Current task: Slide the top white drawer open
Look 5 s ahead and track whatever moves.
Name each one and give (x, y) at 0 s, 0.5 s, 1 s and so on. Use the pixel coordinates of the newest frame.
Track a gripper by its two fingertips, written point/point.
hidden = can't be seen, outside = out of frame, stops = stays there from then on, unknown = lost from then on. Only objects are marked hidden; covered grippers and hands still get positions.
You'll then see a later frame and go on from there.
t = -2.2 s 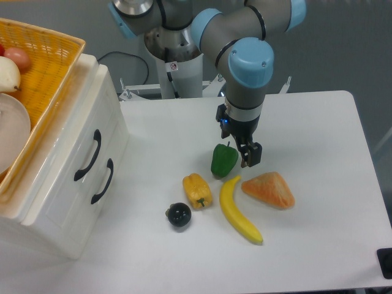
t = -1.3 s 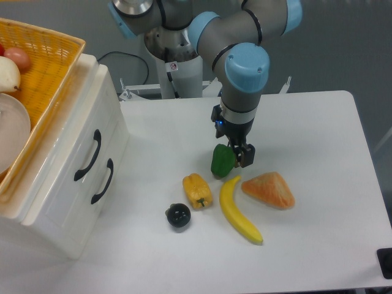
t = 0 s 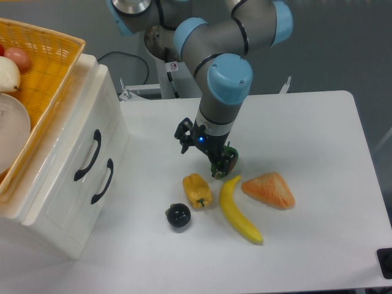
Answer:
gripper: (213, 173)/(185, 152) (202, 172)/(170, 156) (201, 168)/(167, 155) (194, 166)/(159, 154) (186, 168)/(151, 157) (181, 165)/(145, 155) (158, 165)/(123, 153) (152, 166)/(117, 153) (154, 165)/(118, 152) (153, 165)/(118, 152) (151, 162)/(115, 150)

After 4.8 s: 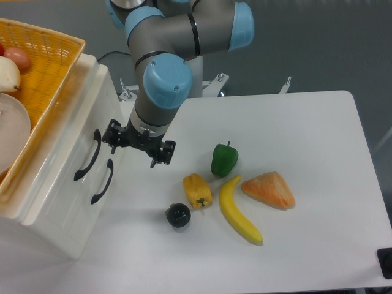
gripper: (151, 164)/(115, 151) (144, 163)/(108, 151) (137, 165)/(101, 152) (132, 167)/(96, 153) (129, 167)/(94, 153) (131, 165)/(95, 152) (132, 165)/(97, 151) (129, 165)/(94, 151) stops

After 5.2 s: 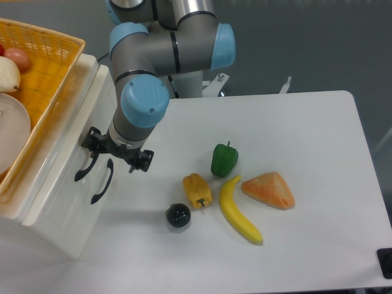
white drawer with black handle: (70, 151) (72, 152) (73, 153) (75, 154) (78, 155) (80, 156) (81, 156) (83, 157) (84, 158) (87, 159) (89, 160)
gripper: (130, 169)/(95, 155) (132, 170)/(97, 156) (134, 171)/(99, 158) (138, 174)/(103, 161) (143, 176)/(107, 163) (148, 175)/(112, 163) (150, 178)/(114, 166) (154, 179)/(119, 166) (158, 182)/(122, 169) (163, 183)/(128, 170) (168, 186)/(132, 173)

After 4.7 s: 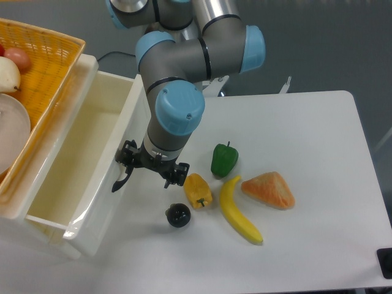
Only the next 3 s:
white drawer with black handle: (88, 159) (90, 160) (94, 162) (98, 163) (100, 164) stops
gripper: (165, 184)/(129, 170) (169, 188)/(134, 174) (180, 188)/(145, 174) (189, 192)/(153, 178) (197, 196)/(162, 181) stops

